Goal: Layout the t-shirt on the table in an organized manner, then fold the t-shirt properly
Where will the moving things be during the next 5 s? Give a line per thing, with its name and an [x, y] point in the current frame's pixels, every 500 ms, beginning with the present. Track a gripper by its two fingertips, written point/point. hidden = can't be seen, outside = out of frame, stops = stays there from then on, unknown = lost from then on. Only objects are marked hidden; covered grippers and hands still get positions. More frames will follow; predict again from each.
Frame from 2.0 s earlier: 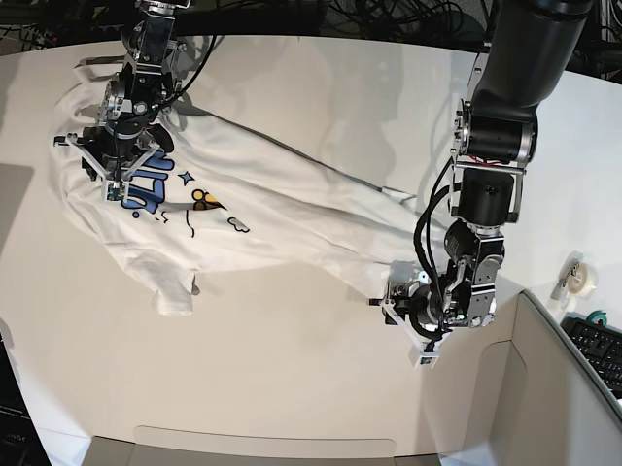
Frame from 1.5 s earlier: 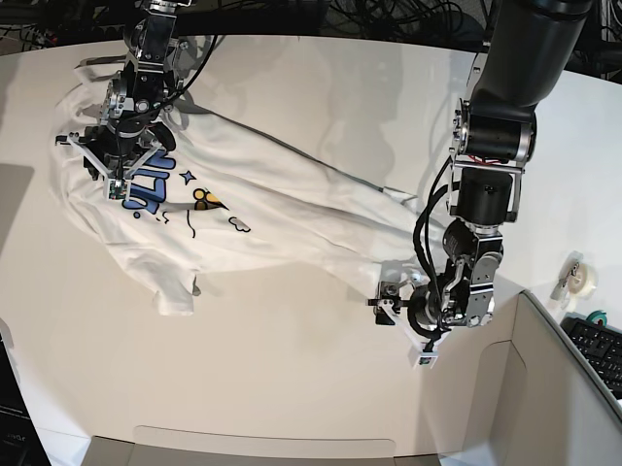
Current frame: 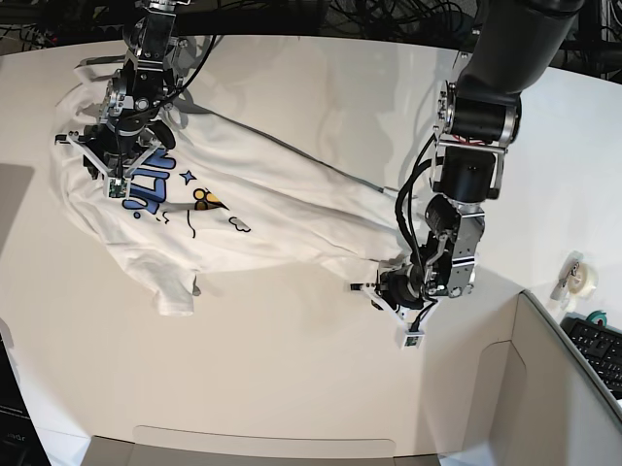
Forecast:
white printed t-shirt: [226, 199] [230, 197] [245, 195] [262, 192] [266, 188] [270, 188] [273, 187] [273, 187] [272, 187] [271, 186] [263, 180]
robot's left gripper: [368, 297]/[367, 297] [424, 299]/[423, 299] [479, 205]/[478, 205] [492, 150]/[490, 150] [475, 144]/[474, 143] [487, 116]/[486, 115] [502, 111]/[492, 102] [535, 162]/[519, 150] [457, 169]/[457, 169] [448, 168]/[448, 168] [453, 172]/[452, 172]
robot's right gripper: [107, 166]/[98, 165] [108, 170]/[99, 169] [108, 180]/[99, 179] [112, 195]/[102, 194] [118, 199]/[108, 199] [108, 203]/[99, 204] [102, 223]/[92, 224] [97, 221]/[86, 221] [154, 177]/[143, 179] [176, 134]/[166, 137] [172, 94]/[163, 99]

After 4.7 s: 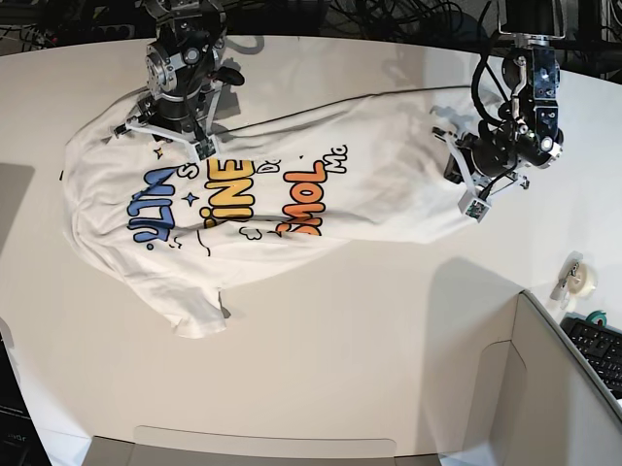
white printed t-shirt: [271, 185] [260, 176] [258, 166] [263, 164] [271, 166] [268, 165] [265, 159] [263, 156] [261, 158] [260, 160] [258, 162]
robot's right gripper: [178, 119]/[169, 123] [169, 77]/[161, 83] [157, 53]/[156, 54] [184, 73]/[183, 74] [246, 115]/[245, 116] [194, 77]/[194, 78] [200, 39]/[199, 40] [196, 50]/[195, 50] [188, 95]/[188, 96] [190, 157]/[189, 158] [186, 114]/[185, 115]

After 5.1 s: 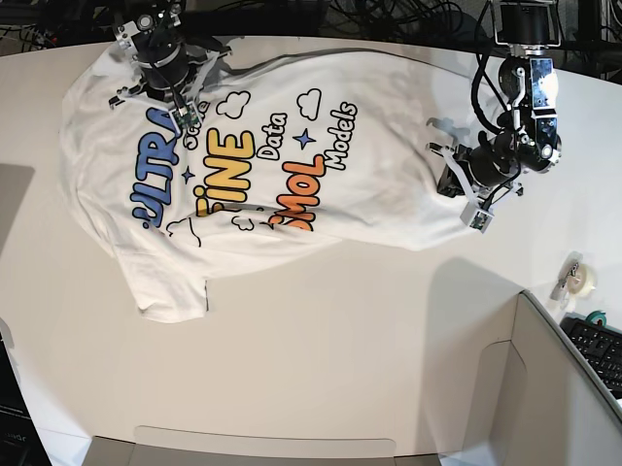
white printed t-shirt: [258, 162] [255, 144] [255, 143] [255, 143] [254, 145] [252, 158] [251, 183] [253, 188] [255, 190] [258, 191] [260, 192]
robot's left gripper: [441, 175]/[440, 175] [438, 181]/[438, 181] [428, 180]/[427, 180] [435, 170]/[435, 170] [440, 157]/[440, 157] [440, 155]/[440, 155] [443, 174]/[443, 174] [447, 181]/[447, 181] [461, 191]/[460, 191] [493, 208]/[483, 204] [457, 233]/[448, 230]
robot's right gripper: [190, 96]/[189, 96] [210, 38]/[209, 38] [168, 70]/[167, 70] [120, 149]/[119, 149] [133, 185]/[133, 185] [150, 249]/[150, 249] [180, 289]/[179, 289] [169, 297]/[168, 297] [159, 321]/[158, 321] [131, 280]/[130, 279] [132, 208]/[131, 208]

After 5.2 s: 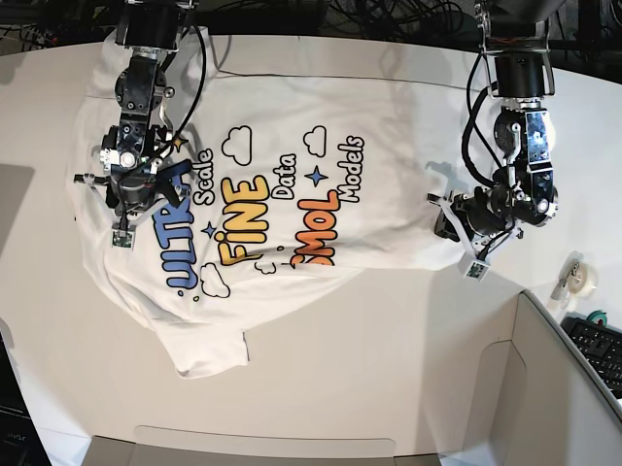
white printed t-shirt: [261, 192] [261, 204] stops
robot's left gripper: [446, 233]/[437, 230] [449, 237]/[440, 235] [451, 245]/[442, 243] [459, 272]/[443, 266] [528, 243]/[511, 239] [568, 204]/[551, 204] [551, 176]/[535, 175] [551, 170]/[534, 170] [550, 170]/[534, 171] [534, 157]/[518, 158] [535, 161]/[519, 162]
robot's right gripper: [140, 199]/[139, 199] [140, 230]/[139, 230] [140, 225]/[139, 225] [116, 219]/[115, 219] [79, 187]/[69, 180] [60, 161]/[55, 153] [47, 113]/[42, 107] [85, 88]/[80, 81] [92, 94]/[88, 87] [106, 104]/[100, 99] [109, 117]/[102, 111]

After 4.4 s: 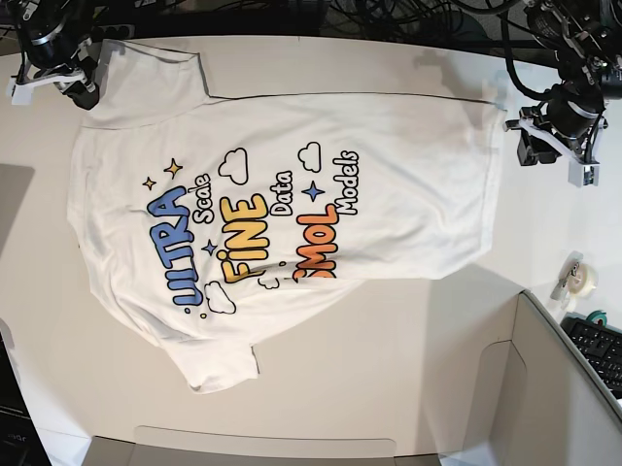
robot's left gripper: [536, 157]/[520, 158] [535, 161]/[519, 162] [531, 161]/[514, 162] [527, 160]/[510, 159] [527, 159]/[510, 159] [522, 157]/[506, 156] [522, 157]/[506, 156] [523, 157]/[506, 156] [551, 131]/[533, 136] [519, 117]/[505, 125] [518, 118]/[504, 126]
robot's right gripper: [101, 102]/[96, 96] [106, 118]/[100, 113] [111, 110]/[105, 103] [126, 110]/[116, 96] [97, 90]/[87, 76] [97, 71]/[86, 58] [126, 78]/[113, 68] [134, 78]/[129, 72] [146, 80]/[146, 80] stops

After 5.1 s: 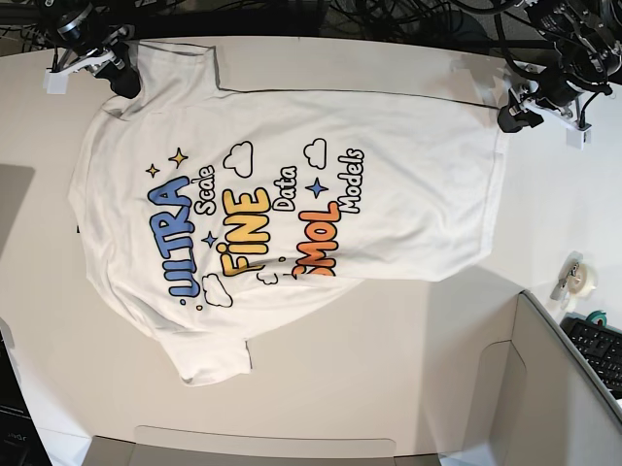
white printed t-shirt: [268, 202] [268, 202] [268, 202] [268, 198] [263, 195] [263, 197] [264, 216] [255, 234] [252, 243] stops
robot's left gripper: [518, 118]/[504, 126] [503, 123]/[488, 130] [490, 126]/[490, 126] [489, 126]/[488, 126] [488, 147]/[487, 147] [493, 153]/[492, 153] [481, 203]/[481, 203] [479, 238]/[478, 238] [484, 229]/[484, 230] [486, 229]/[486, 230] [488, 226]/[487, 227]
robot's right gripper: [146, 80]/[145, 80] [146, 80]/[146, 80] [146, 80]/[145, 79] [141, 72]/[140, 71] [117, 74]/[117, 73] [117, 87]/[115, 87] [111, 166]/[110, 166] [96, 202]/[95, 202] [92, 206]/[91, 205] [110, 227]/[109, 226] [123, 227]/[122, 226]

